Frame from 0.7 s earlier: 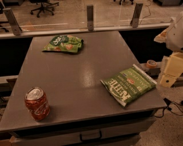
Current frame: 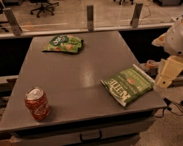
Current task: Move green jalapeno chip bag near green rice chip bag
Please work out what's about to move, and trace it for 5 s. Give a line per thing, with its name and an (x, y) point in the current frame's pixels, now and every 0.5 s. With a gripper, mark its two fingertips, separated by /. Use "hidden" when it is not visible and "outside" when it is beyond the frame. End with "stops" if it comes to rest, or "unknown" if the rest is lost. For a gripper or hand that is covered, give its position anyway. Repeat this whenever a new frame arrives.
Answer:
green jalapeno chip bag: (129, 85) (129, 85) (129, 85) (129, 84) (128, 80) (128, 75) (128, 67) (128, 55) (128, 44) (121, 31) (114, 25)
robot gripper: (155, 89)/(152, 43) (149, 91)/(147, 52) (143, 92)/(141, 61) (139, 90)/(138, 67) (137, 83)/(137, 66) (135, 75)/(137, 66) (135, 66)/(136, 59) (134, 55)/(136, 48) (133, 45)/(136, 38) (126, 31)/(128, 26) (117, 27)/(120, 23)

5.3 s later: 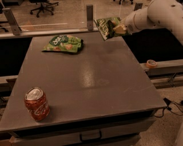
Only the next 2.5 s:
green jalapeno chip bag: (110, 28) (107, 35) (104, 42) stops
robot gripper: (114, 29)/(116, 25) (107, 36)/(110, 32) (101, 42)/(105, 37) (91, 49)/(104, 34) (91, 47)/(106, 31) (91, 45)/(108, 30)

